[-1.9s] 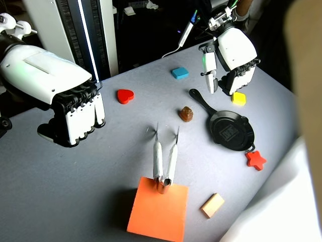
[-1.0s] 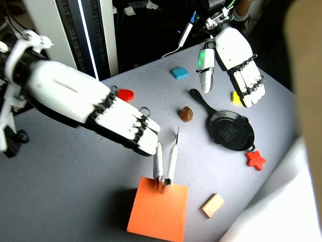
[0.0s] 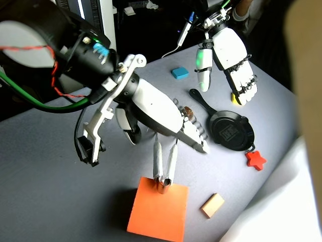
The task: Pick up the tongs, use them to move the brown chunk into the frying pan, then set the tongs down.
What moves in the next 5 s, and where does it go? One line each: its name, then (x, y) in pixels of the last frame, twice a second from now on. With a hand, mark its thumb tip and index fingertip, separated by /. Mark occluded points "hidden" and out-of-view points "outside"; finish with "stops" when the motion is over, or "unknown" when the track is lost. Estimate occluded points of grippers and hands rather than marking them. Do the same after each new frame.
white-handled metal tongs: (166, 159) (166, 159) (166, 159) (166, 157) (168, 154) (169, 151) (167, 137) (164, 119) (169, 109) (173, 103) (175, 107)
left robot hand: (136, 143)/(205, 144) (141, 153)/(206, 163) (142, 163)/(204, 177) (145, 165)/(199, 179) (150, 162)/(193, 176) (154, 159)/(187, 172) (156, 142)/(181, 157) (157, 119)/(177, 137) (162, 110)/(180, 128) (166, 105)/(183, 122) (167, 108)/(184, 126)
right robot hand: (204, 91)/(242, 104) (203, 90)/(241, 104) (204, 90)/(242, 103) (204, 90)/(242, 103) (204, 90)/(242, 103) (203, 90)/(242, 104) (210, 88)/(249, 98) (220, 84)/(259, 88) (221, 79)/(256, 80) (220, 76)/(254, 75) (219, 77)/(254, 76)

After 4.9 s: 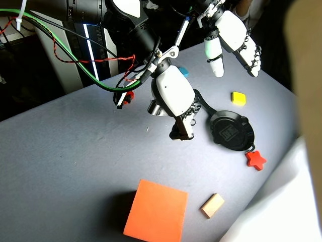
white-handled metal tongs: (175, 106) (174, 108) (174, 110) (175, 112) (173, 114) (173, 108) (175, 106) (176, 105) (177, 109) (177, 112) (175, 115)
left robot hand: (168, 108)/(184, 126) (167, 109)/(184, 126) (167, 111)/(184, 127) (168, 112)/(182, 128) (167, 113)/(178, 129) (165, 109)/(180, 126) (167, 107)/(184, 124) (168, 106)/(186, 124) (169, 110)/(188, 126) (169, 114)/(189, 129) (168, 116)/(186, 131)

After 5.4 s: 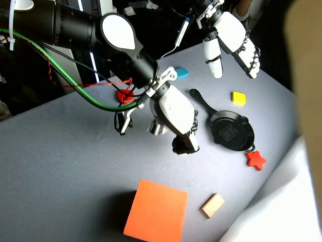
white-handled metal tongs: (175, 122) (176, 122) (174, 118) (183, 114) (211, 122) (215, 136) (212, 133) (207, 128) (203, 124) (204, 122) (205, 121)
brown chunk: hidden hidden hidden (204, 117) (233, 123) (234, 133) (231, 130) (227, 126) (222, 121) (220, 120) (221, 126)
left robot hand: (167, 122)/(185, 136) (169, 122)/(182, 135) (168, 118)/(178, 131) (178, 114)/(186, 127) (206, 121)/(214, 135) (208, 133)/(214, 148) (206, 130)/(210, 145) (201, 126)/(206, 141) (198, 122)/(203, 139) (199, 121)/(206, 140) (200, 120)/(210, 142)

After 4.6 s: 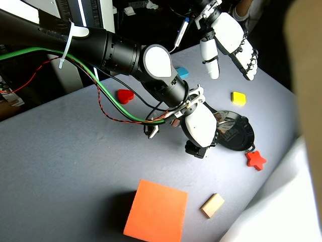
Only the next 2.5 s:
white-handled metal tongs: (204, 122) (206, 121) (194, 112) (172, 98) (152, 119) (149, 138)
brown chunk: (220, 119) (221, 127) stops
left robot hand: (199, 121)/(206, 141) (201, 120)/(211, 143) (186, 113)/(201, 135) (159, 101)/(182, 120) (142, 122)/(164, 140) (135, 132)/(165, 149)
right robot hand: (214, 79)/(250, 80) (214, 79)/(250, 80) (210, 83)/(246, 89) (202, 91)/(240, 105) (196, 94)/(235, 109) (195, 94)/(234, 110)

